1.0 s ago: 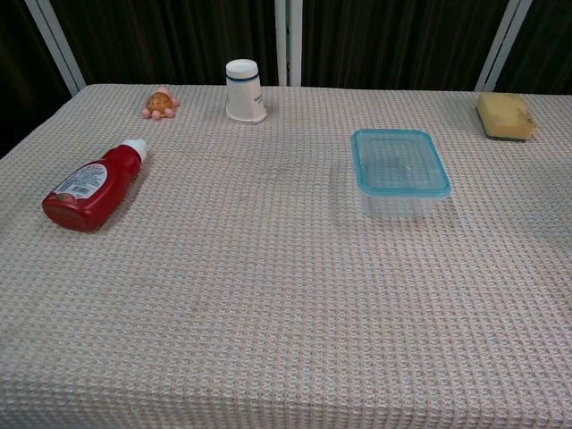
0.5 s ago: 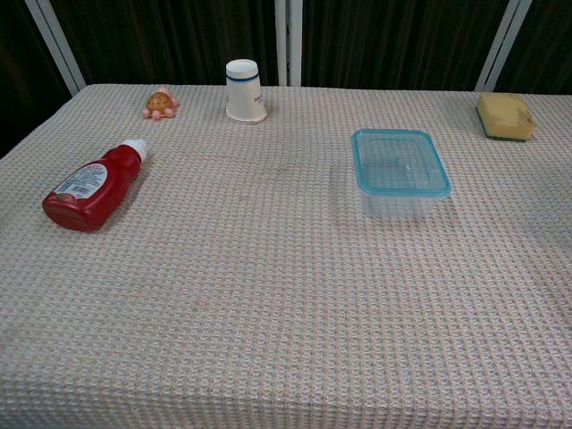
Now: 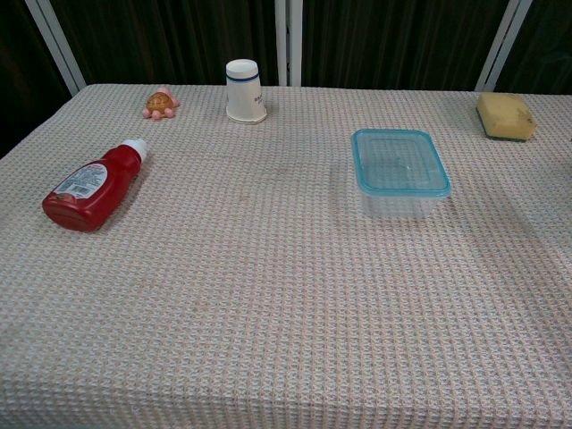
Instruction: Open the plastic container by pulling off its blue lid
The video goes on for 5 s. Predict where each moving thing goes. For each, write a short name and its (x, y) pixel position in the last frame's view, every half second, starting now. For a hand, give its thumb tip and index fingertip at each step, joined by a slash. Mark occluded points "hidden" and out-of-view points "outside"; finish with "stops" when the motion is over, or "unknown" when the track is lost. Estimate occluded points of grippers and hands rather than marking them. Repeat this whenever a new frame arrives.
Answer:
blue plastic lid: (399, 162) (399, 162) (285, 167) (283, 168) (283, 168) (288, 176) (298, 189) stops
clear plastic container: (397, 176) (397, 176) (286, 181) (284, 181) (284, 181) (289, 189) (297, 202) stops
left robot hand: outside outside outside outside outside outside outside (133, 213)/(221, 122) (228, 219)/(307, 149) (242, 215)/(311, 149) (247, 221)/(312, 155)
right robot hand: outside (457, 175)/(423, 99) (308, 204)/(261, 117) (300, 184)/(265, 112) (298, 91)/(274, 113) (327, 124)/(303, 149) (390, 134)/(362, 149) (472, 96)/(445, 62) (546, 105)/(512, 63) (552, 116)/(518, 73) (556, 127)/(521, 81)

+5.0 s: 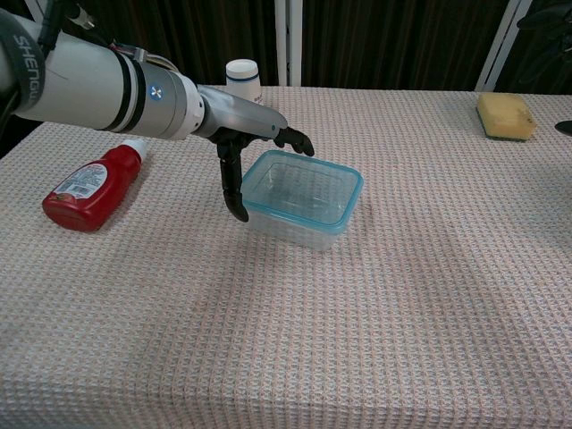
blue plastic lid: (298, 189) (299, 189) (302, 187) (303, 189) (303, 189) (301, 189) (299, 189) (296, 186) (293, 176) (333, 164) (419, 118)
clear plastic container: (297, 202) (298, 201) (301, 200) (302, 201) (302, 201) (299, 202) (297, 204) (293, 206) (291, 208) (290, 214) (290, 214)
left robot hand: (247, 221)/(312, 155) (251, 224)/(312, 161) (258, 223)/(309, 162) (260, 225)/(309, 163) (261, 225)/(309, 163) (258, 227)/(306, 164) (254, 230)/(304, 166) (249, 232)/(303, 168) (246, 232)/(305, 168) (217, 211)/(276, 135) (136, 160)/(187, 69)
right robot hand: (556, 127)/(521, 81) (501, 174)/(470, 128) (399, 232)/(374, 184) (348, 235)/(315, 180) (335, 235)/(307, 188) (330, 232)/(306, 187) (329, 228)/(307, 184) (331, 215)/(312, 175) (323, 195)/(334, 183) (327, 179)/(366, 177) (411, 128)/(448, 125)

